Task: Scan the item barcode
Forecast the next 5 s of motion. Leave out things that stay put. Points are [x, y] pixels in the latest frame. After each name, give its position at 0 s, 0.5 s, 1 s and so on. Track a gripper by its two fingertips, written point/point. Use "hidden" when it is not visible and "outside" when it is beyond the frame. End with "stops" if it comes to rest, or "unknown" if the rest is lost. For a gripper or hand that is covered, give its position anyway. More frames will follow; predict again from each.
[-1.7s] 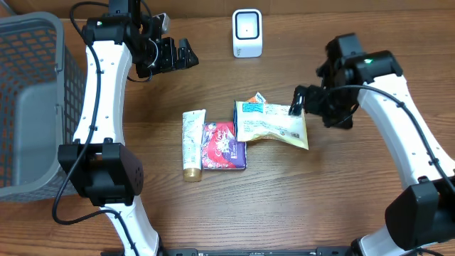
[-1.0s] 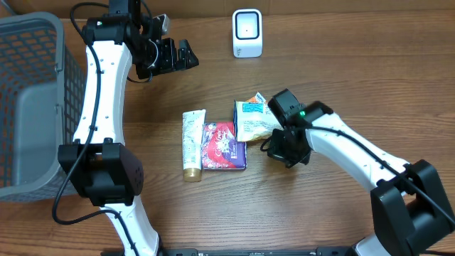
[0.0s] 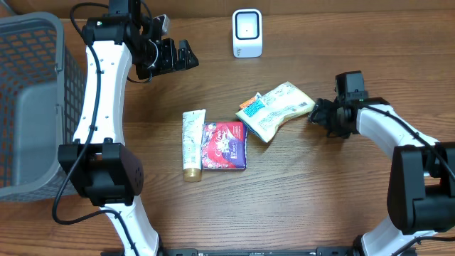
pale yellow snack bag: [275, 111] [275, 111] [275, 110] [291, 115] [307, 119] [310, 121] [309, 121] [309, 121] [312, 127] [316, 136] [316, 138]
robot's right gripper: [308, 115]/[331, 127] [288, 118]/[306, 144] [263, 109]/[278, 136] [274, 135]/[274, 135] [317, 154]/[320, 154] [299, 130]/[334, 134] [280, 93]/[280, 93] [307, 72]/[307, 72] [304, 91]/[304, 91] [279, 119]/[279, 119] [272, 95]/[303, 100]

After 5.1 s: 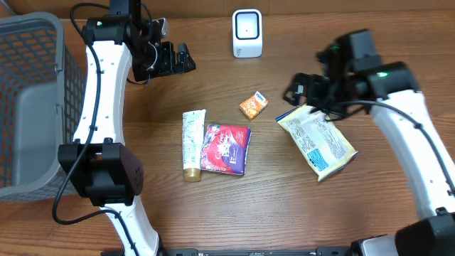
pale yellow snack bag: [316, 138] [316, 138] [316, 139] [314, 139] [312, 139] [308, 135] [303, 129] [294, 128] [281, 135] [268, 142] [268, 149]
robot's right gripper: [286, 98]/[318, 106] [336, 107]/[365, 109] [337, 132]/[355, 150] [342, 143]/[352, 166] [334, 145]/[338, 160] [316, 139]/[323, 149] [324, 134]/[324, 134] [322, 128]/[322, 128] [318, 141]/[318, 141] [275, 131]/[275, 131] [265, 134]/[265, 134]

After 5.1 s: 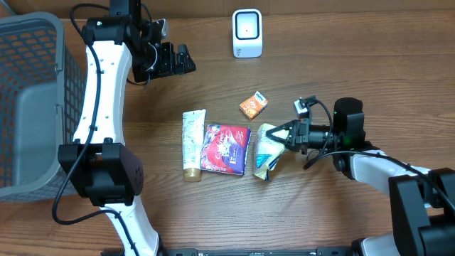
pale yellow snack bag: [269, 150] [274, 114] [234, 137] [245, 143] [264, 137] [271, 142] [272, 141] stops
robot's left gripper: [162, 75]/[193, 67] [160, 75]/[191, 68] [160, 75]/[191, 68] [159, 76]/[190, 69] [158, 76]/[190, 69] [157, 78]/[189, 71] [155, 78]/[187, 71] [155, 78]/[187, 72] stops
robot's right gripper: [267, 135]/[267, 135] [268, 106]/[268, 106] [233, 120]/[233, 120] [251, 127]/[251, 127] [284, 123]/[285, 124] [293, 120]/[312, 129] [296, 103]/[315, 104] [311, 129]/[334, 150] [288, 141]/[298, 172] [273, 148]/[278, 179] [276, 132]/[275, 161]

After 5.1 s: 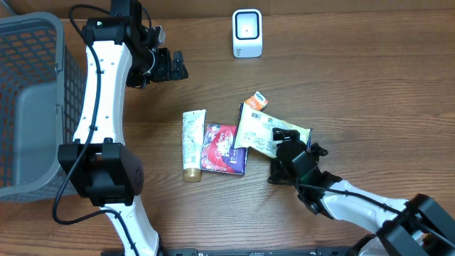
pale yellow snack bag: [273, 137] [270, 130] [270, 116] [280, 107] [279, 112] [282, 114] [288, 72] [285, 51] [277, 12] [253, 15] [241, 22]
robot's right gripper: [275, 131]/[274, 160] [280, 143]/[280, 145] [279, 114]/[280, 114] [295, 106]/[295, 106] [293, 112]/[293, 112] [297, 106]/[297, 106] [299, 75]/[299, 75] [286, 53]/[286, 53] [276, 26]/[276, 26] [249, 21]/[249, 21] [240, 30]/[240, 30]

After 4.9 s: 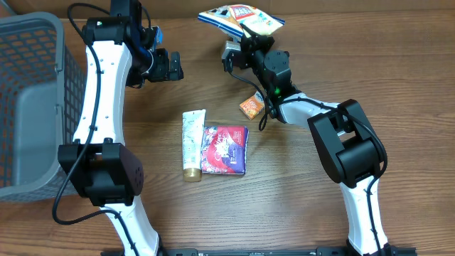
pale yellow snack bag: [241, 21] [238, 29] [239, 35] [271, 19] [363, 76] [435, 128] [444, 135] stops
robot's right gripper: [240, 28]/[240, 28] [233, 44]/[233, 44] [231, 51]/[231, 51] [253, 24]/[253, 24] [374, 74]/[375, 74] outside outside [325, 51]/[358, 46] [252, 95]/[276, 77] [242, 105]/[264, 85] [243, 115]/[263, 96]

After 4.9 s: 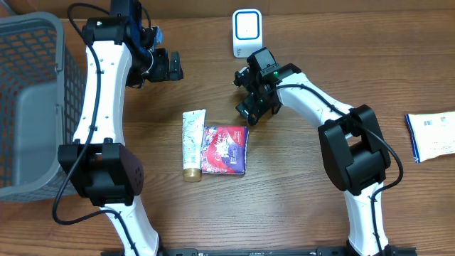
small orange packet: hidden hidden [252, 106] [247, 98] [255, 95] [273, 87] [274, 84] [273, 82] [272, 48] [264, 27] [254, 11]
robot's right gripper: [243, 115]/[263, 96] [245, 113]/[262, 97] [245, 111]/[259, 99] [237, 106]/[254, 100] [247, 94]/[261, 101] [266, 78]/[278, 94] [267, 73]/[278, 93] [267, 73]/[276, 92] [267, 47]/[276, 53] [245, 6]/[260, 2] [245, 2]/outside

